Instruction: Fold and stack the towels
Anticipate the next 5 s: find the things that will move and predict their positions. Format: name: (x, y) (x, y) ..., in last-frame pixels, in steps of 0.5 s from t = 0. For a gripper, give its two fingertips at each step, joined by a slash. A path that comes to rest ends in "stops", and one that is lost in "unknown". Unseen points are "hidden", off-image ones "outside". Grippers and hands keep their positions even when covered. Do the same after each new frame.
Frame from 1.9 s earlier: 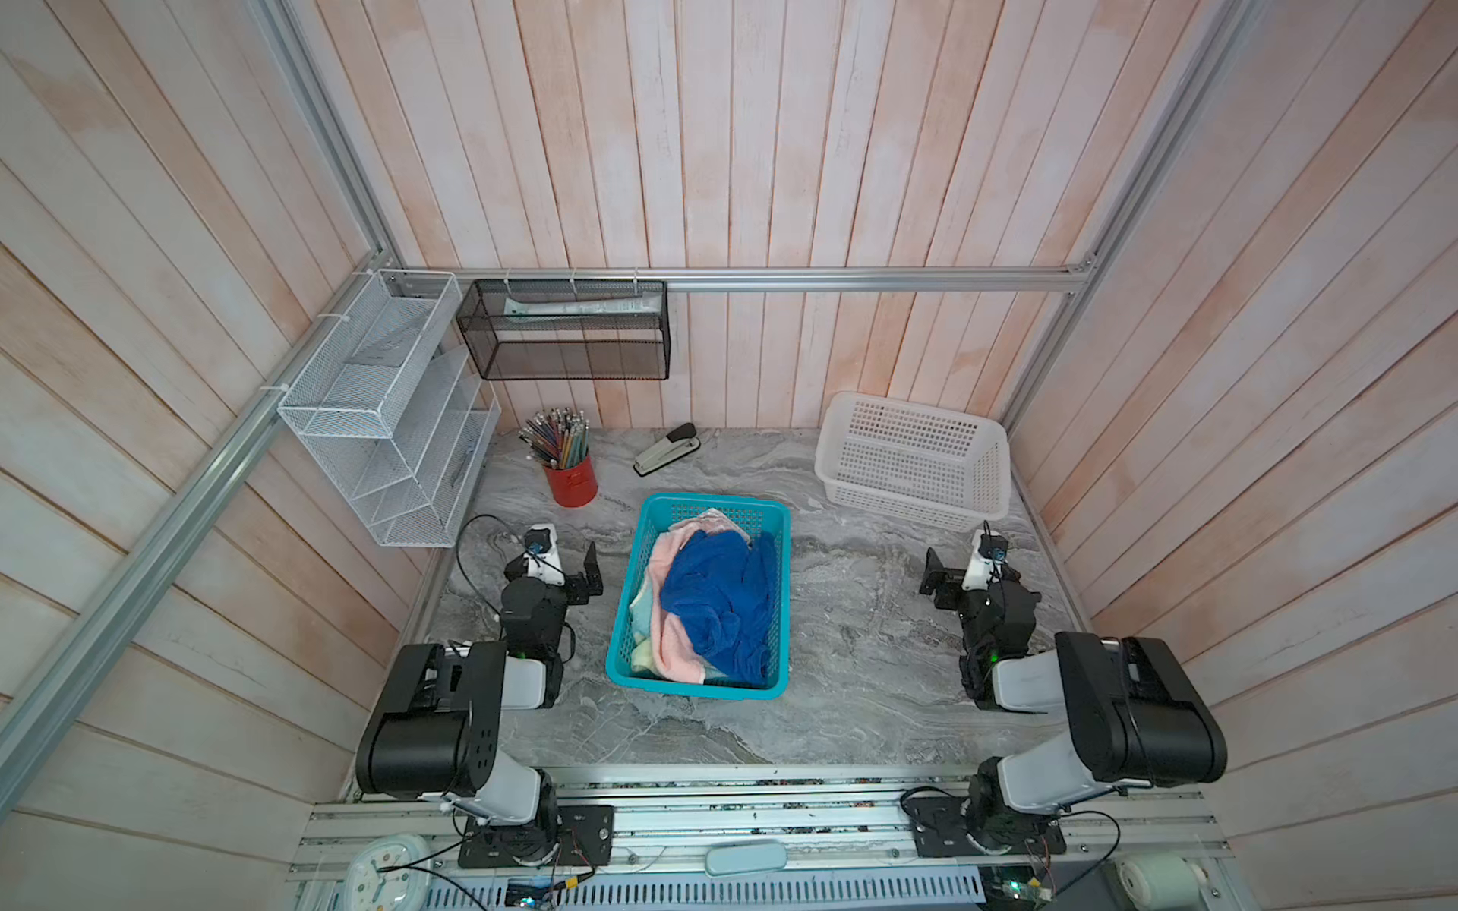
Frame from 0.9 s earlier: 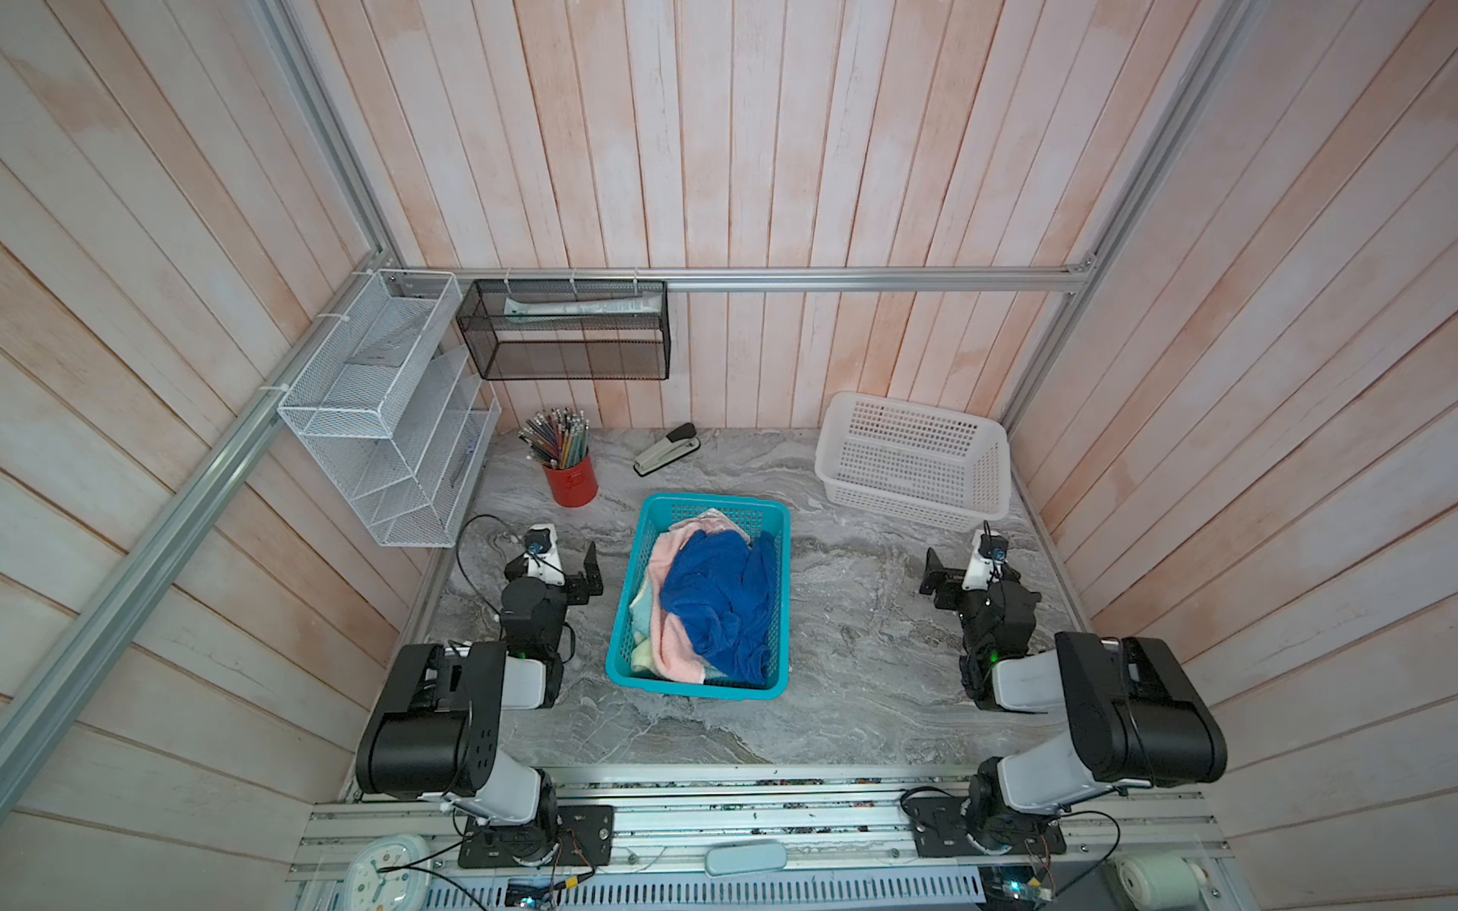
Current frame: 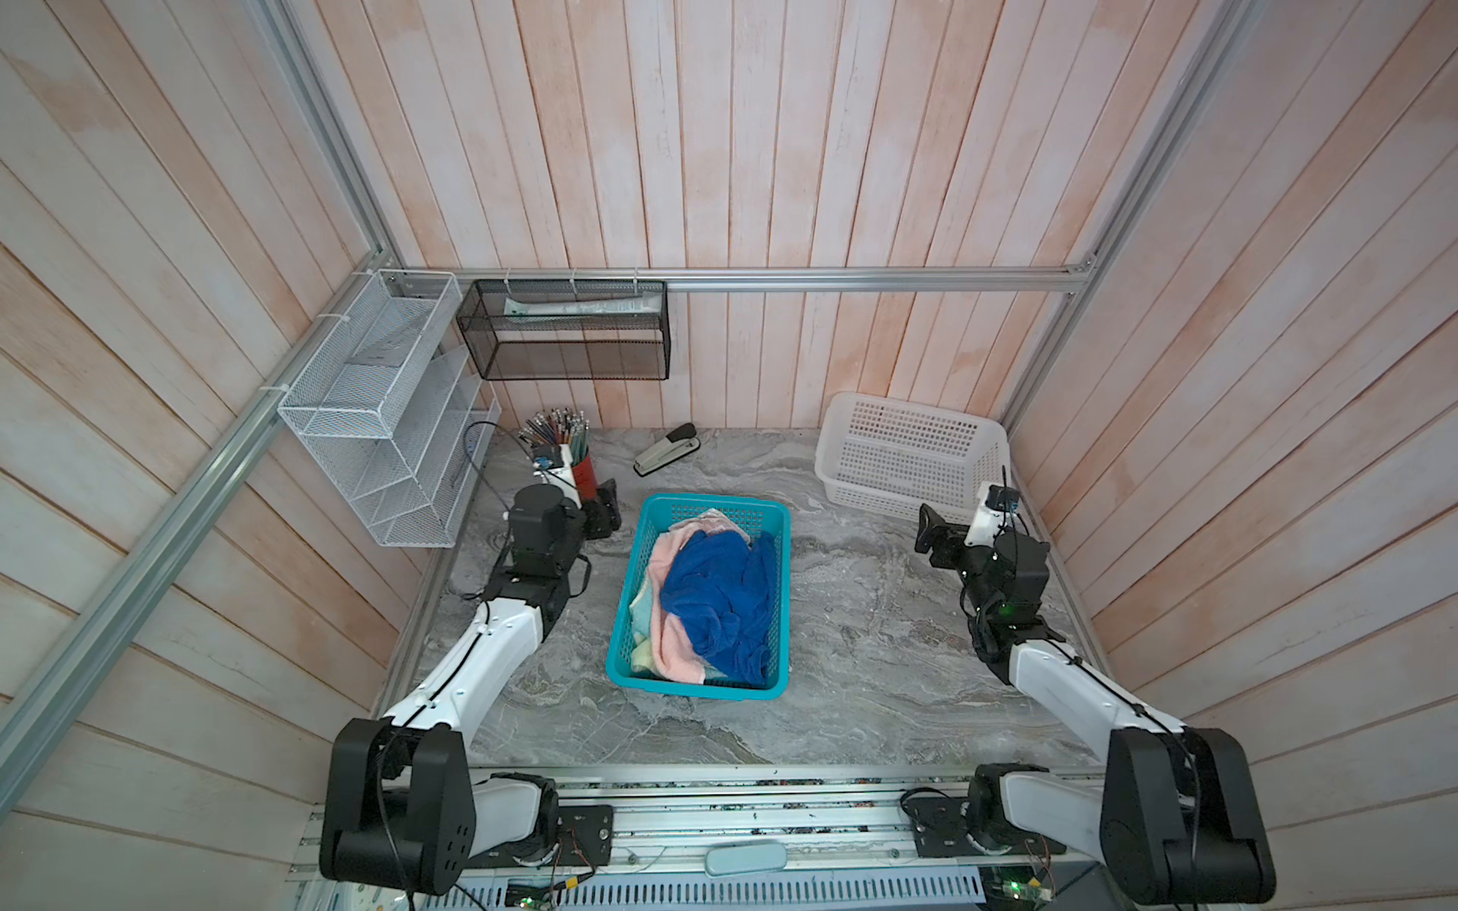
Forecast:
blue towel: (720, 601) (704, 608) (600, 609) (565, 608) (559, 619) (546, 628) (564, 607) (682, 520) (747, 571) (754, 571) (751, 589)
teal laundry basket: (704, 597) (686, 598) (583, 606) (551, 608) (537, 617) (516, 623) stops
left gripper: (565, 481)/(613, 478) (648, 562)/(667, 555) (596, 594)/(601, 584) (573, 573)/(577, 559) (569, 596)/(573, 584) (554, 627)/(560, 616) (559, 576)/(565, 565) (656, 474)/(656, 464) (683, 534)/(683, 517) (736, 640)/(741, 624) (751, 640)/(756, 625)
right gripper: (923, 503)/(973, 506) (849, 567)/(862, 546) (786, 601)/(780, 571) (742, 611)/(730, 585) (655, 644)/(645, 619) (626, 659)/(615, 642) (688, 610)/(672, 591) (781, 542)/(773, 527) (842, 570)/(835, 550) (826, 623)/(828, 611) (807, 593)/(810, 582)

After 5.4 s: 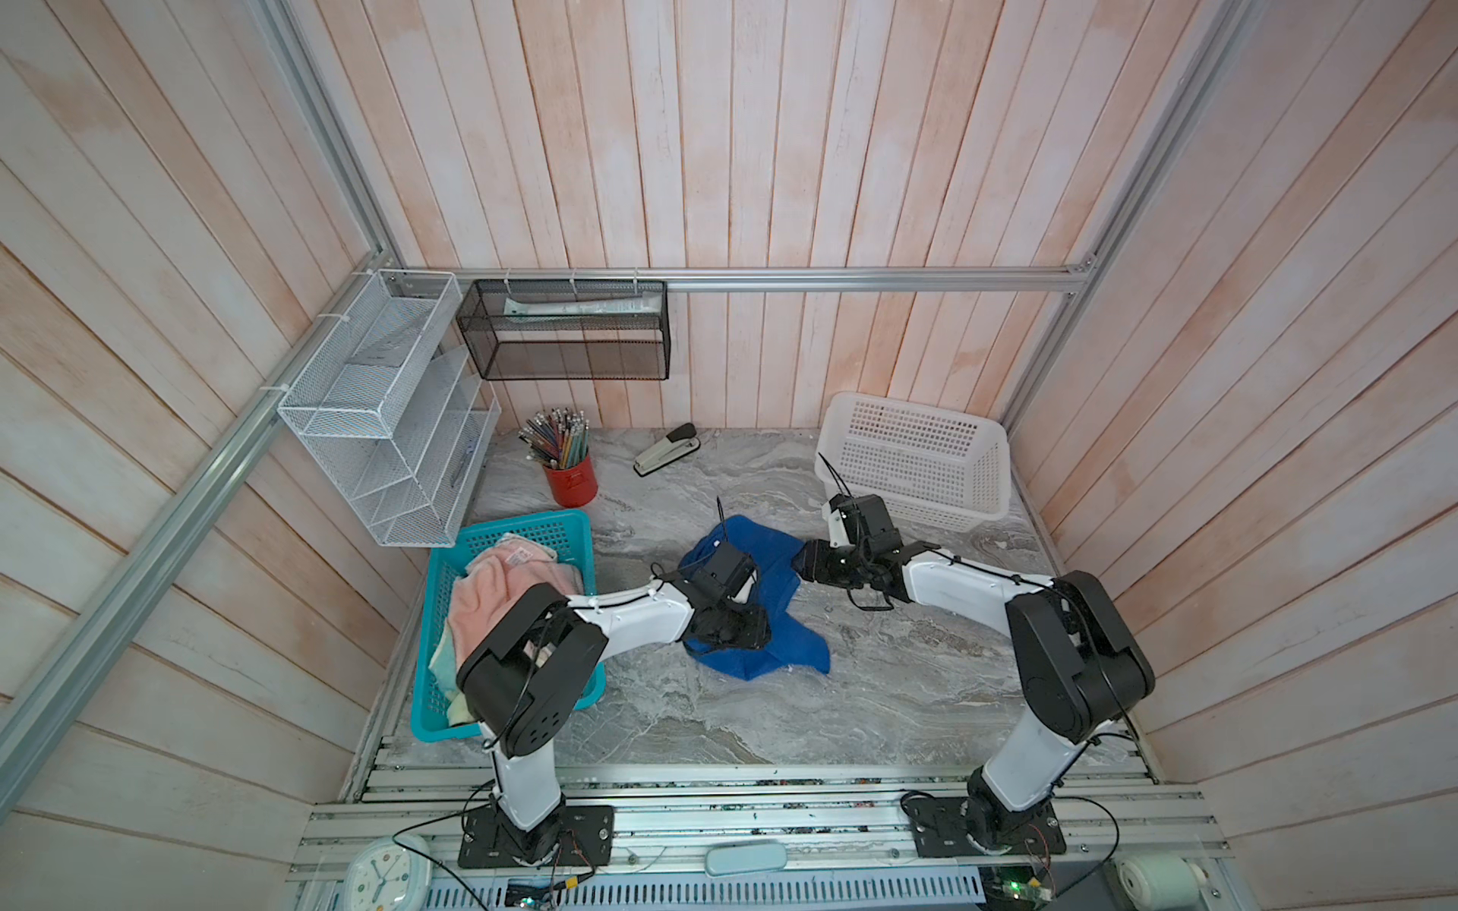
blue towel: (750, 604) (734, 623) (726, 623) (724, 622) (728, 611) (740, 602) (753, 595) (758, 592) (756, 592) (771, 568) (795, 528)
left gripper: (763, 640)/(768, 626) (733, 623)/(735, 609) (712, 558)/(713, 544) (727, 544)/(730, 534) (726, 532)/(732, 522) (719, 564)/(725, 552) (713, 609)/(716, 594) (740, 635)/(745, 621) (772, 644)/(781, 632) (743, 580)/(748, 568) (720, 483)/(718, 471)
right gripper: (793, 569)/(795, 558) (781, 583)/(784, 571) (775, 582)/(776, 570) (774, 581)/(776, 569) (780, 546)/(780, 533) (795, 585)/(795, 571) (813, 644)/(811, 630) (820, 669)/(818, 656) (821, 672)/(819, 659) (845, 601)/(847, 590) (882, 483)/(889, 474)

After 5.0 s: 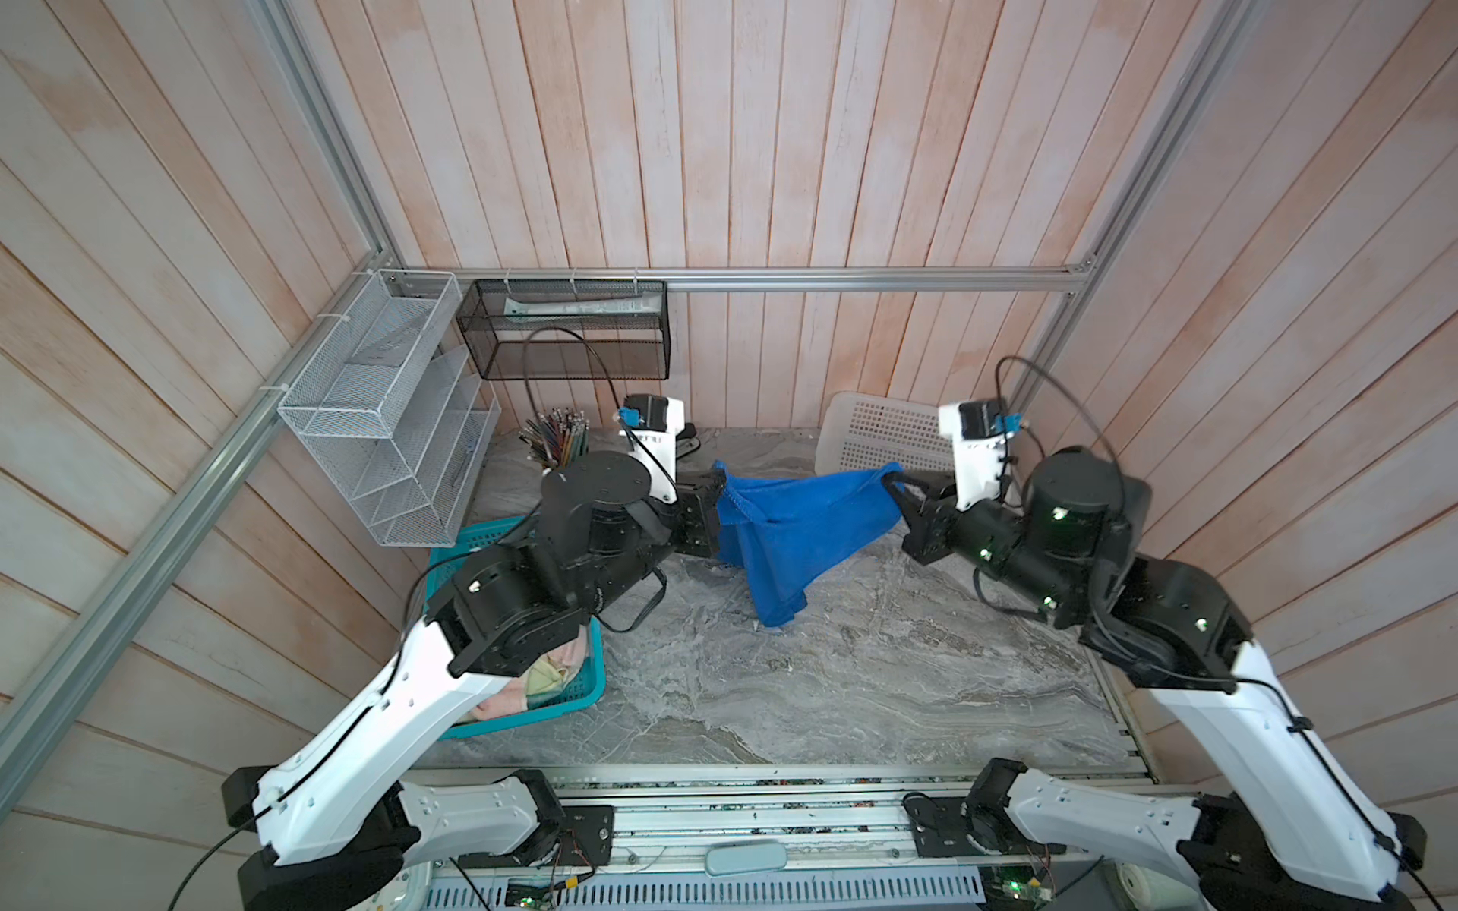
blue towel: (795, 528) (778, 537) (761, 626) (761, 626) (762, 626) (765, 623) (769, 621) (796, 562) (854, 426) (786, 471) (833, 427)
left gripper: (720, 483)/(718, 471) (718, 502)/(715, 493) (706, 629)/(706, 620) (709, 620)/(707, 611) (707, 609)/(705, 600) (710, 593)/(708, 585) (714, 576)/(712, 569) (729, 477)/(724, 469) (713, 314)/(706, 301) (681, 296)/(677, 287) (690, 326)/(684, 315)
right gripper: (882, 483)/(889, 474) (897, 488)/(903, 479) (851, 643)/(852, 633) (845, 639)/(848, 630) (844, 635)/(847, 625) (851, 619)/(855, 610) (858, 603)/(863, 594) (906, 501)/(911, 492) (1053, 330)/(1064, 321) (889, 294)/(895, 285) (990, 311)/(998, 302)

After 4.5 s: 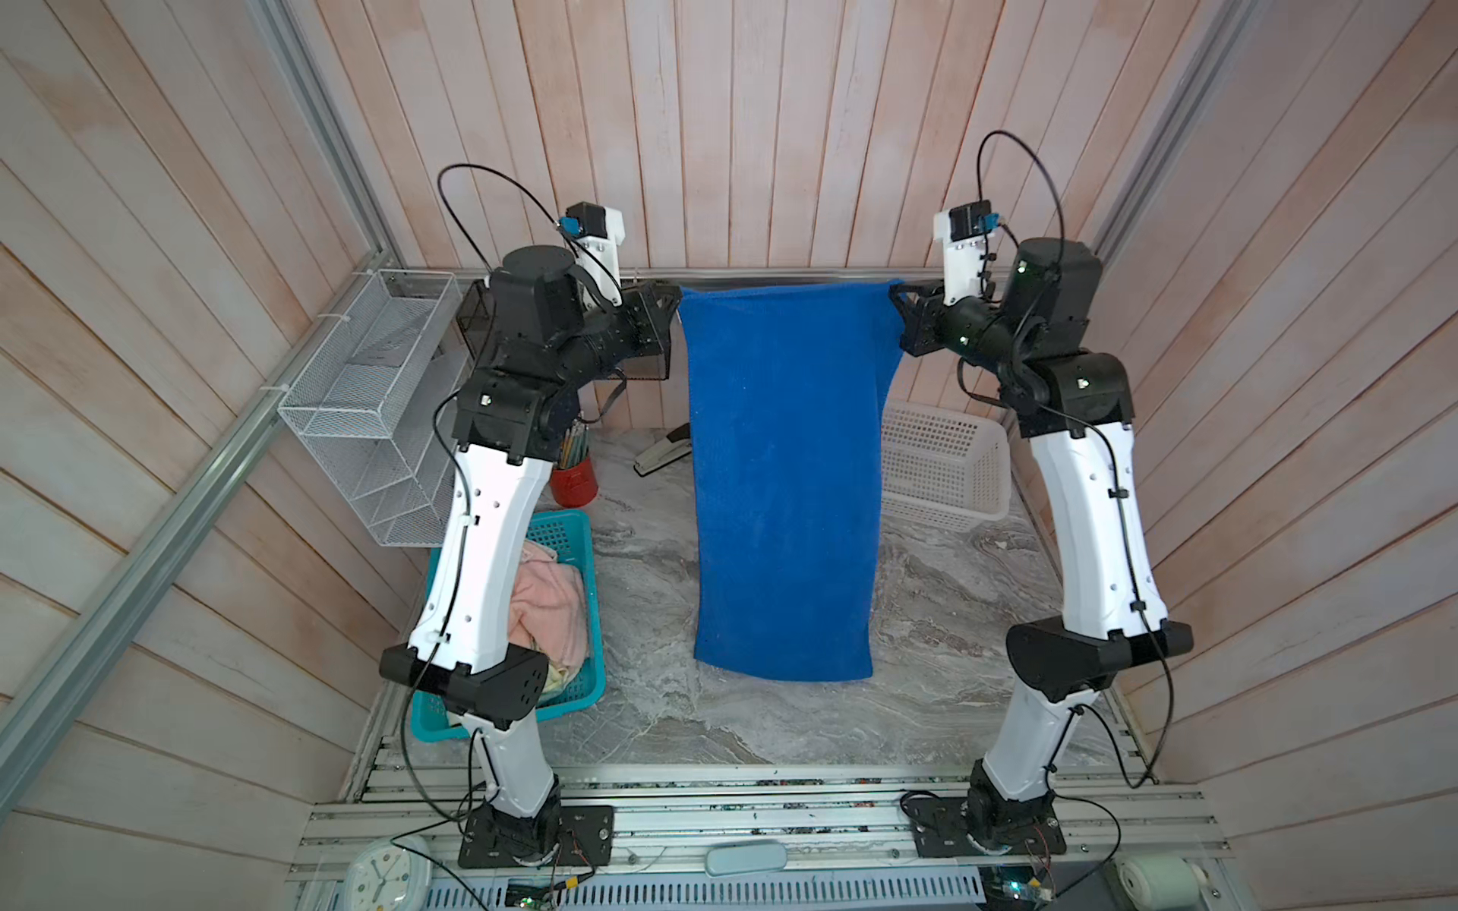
blue towel: (786, 471) (833, 427) (837, 450) (786, 542) (760, 580) (756, 607) (753, 634) (748, 635) (746, 629) (751, 636) (756, 645)
left gripper: (681, 296)/(677, 287) (690, 326)/(684, 315) (689, 329)/(683, 318) (676, 341)/(672, 331) (680, 423)/(679, 413) (712, 502)/(713, 489) (744, 581)/(747, 564) (808, 673)/(817, 656) (846, 722)/(858, 706) (818, 676)/(828, 660) (760, 594)/(764, 578)
right gripper: (889, 294)/(895, 285) (990, 311)/(998, 302) (1012, 319)/(1020, 310) (907, 342)/(913, 333) (826, 407)/(829, 398) (800, 474)/(801, 465) (774, 540)/(772, 531) (756, 566)/(755, 557) (750, 565)/(750, 556) (759, 563)/(758, 553) (771, 560)/(769, 549)

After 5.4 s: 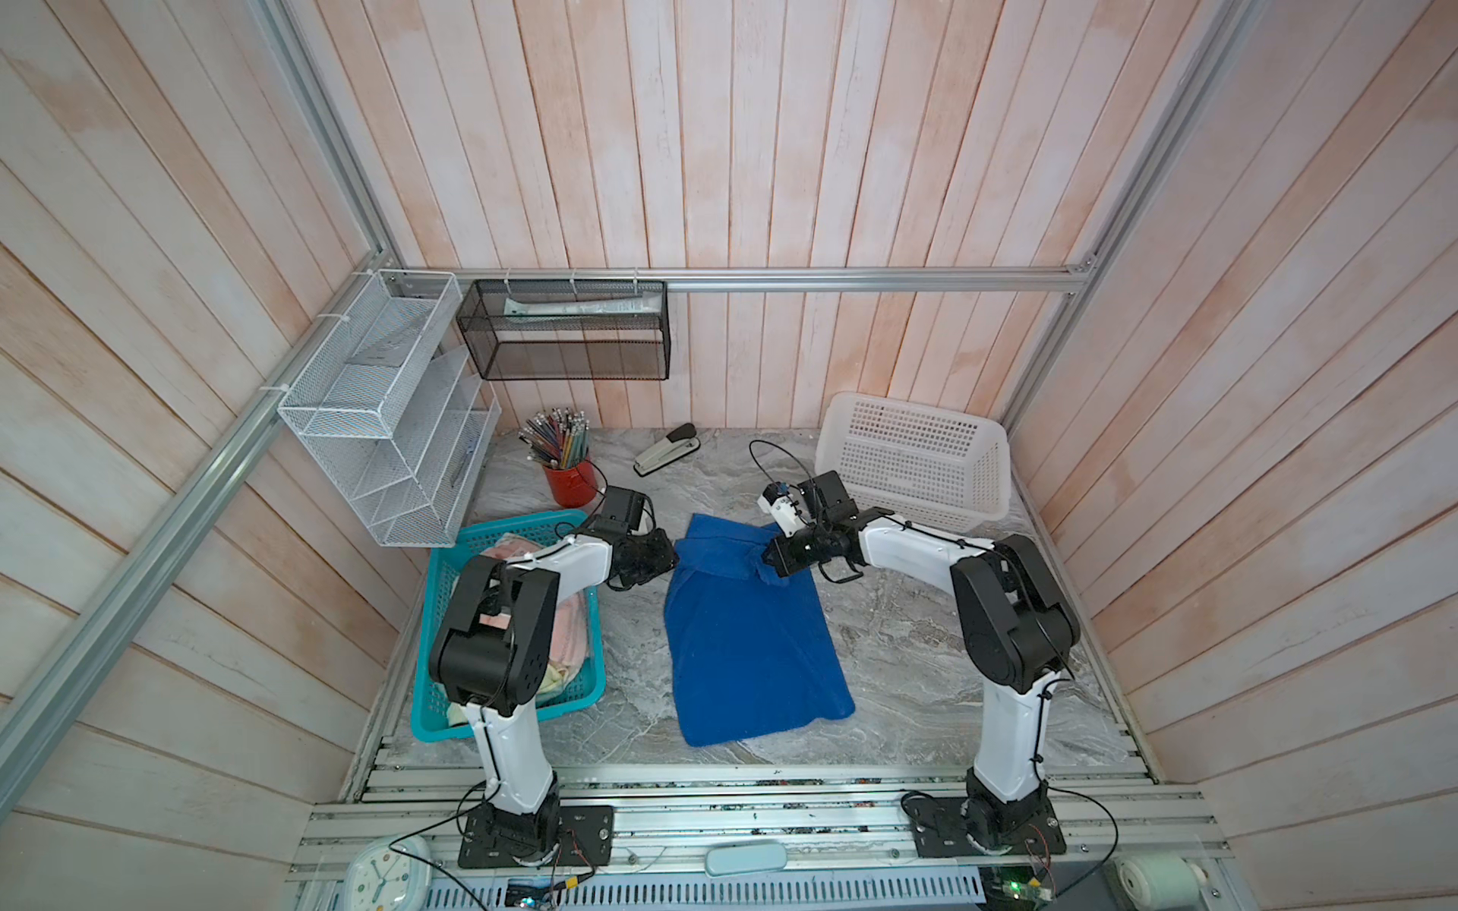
blue towel: (754, 635) (753, 631) (750, 618) (747, 610) (743, 604) (755, 633) (757, 635) (757, 608) (752, 579) (752, 572) (756, 585)
left gripper: (674, 565)/(674, 551) (677, 537)/(674, 530) (663, 486)/(661, 479) (658, 474)/(655, 467) (654, 471)/(652, 465) (680, 613)/(680, 604) (692, 630)/(692, 621) (682, 531)/(681, 522) (656, 443)/(653, 436) (654, 450)/(652, 443) (659, 484)/(657, 477)
right gripper: (765, 560)/(765, 551) (772, 539)/(772, 530) (791, 488)/(793, 479) (797, 471)/(799, 462) (800, 462)/(802, 453) (817, 601)/(819, 592) (815, 627)/(816, 618) (820, 559)/(822, 550) (808, 457)/(811, 448) (808, 427)/(810, 418) (817, 453)/(819, 444)

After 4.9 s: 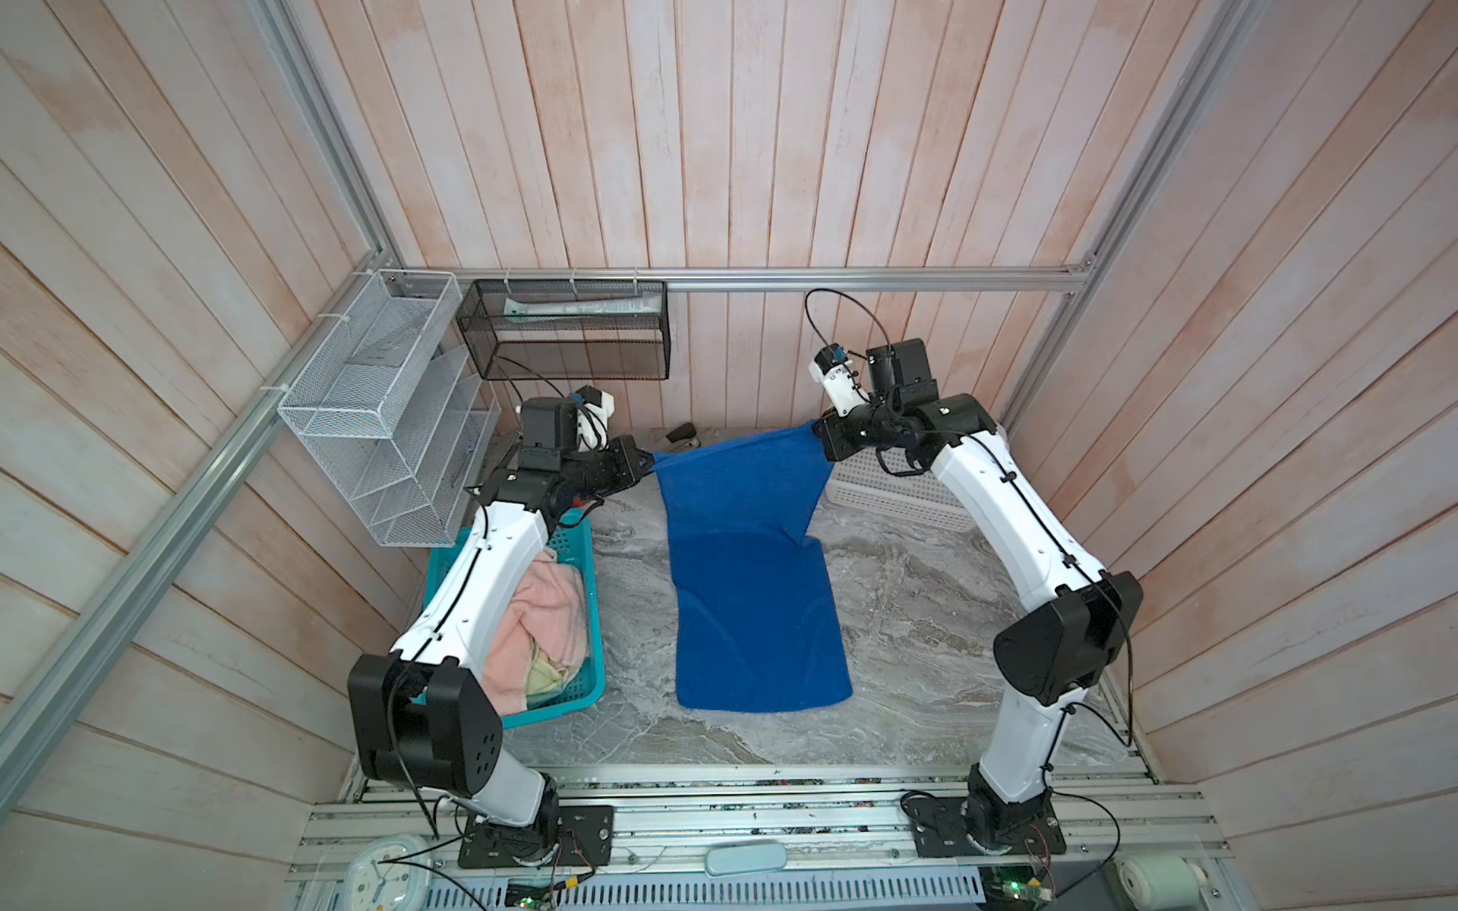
blue towel: (754, 574) (759, 612) (758, 613) (755, 563) (757, 591) (759, 625) (759, 629) (759, 638) (763, 649) (763, 649) (763, 626)
left gripper: (656, 462)/(654, 455) (667, 539)/(664, 532) (669, 547)/(667, 541) (668, 438)/(666, 431) (673, 502)/(671, 495) (677, 639)/(674, 633) (675, 645)/(673, 640) (670, 674)/(667, 665) (670, 695)/(672, 681) (688, 679)/(690, 667) (724, 635)/(724, 624)
right gripper: (813, 430)/(816, 421) (825, 513)/(827, 504) (823, 523)/(825, 514) (812, 403)/(815, 394) (821, 479)/(823, 471) (833, 634)/(833, 625) (829, 636)/(829, 627) (829, 665)/(829, 656) (827, 701)/(829, 688) (820, 679)/(822, 667) (802, 617)/(804, 606)

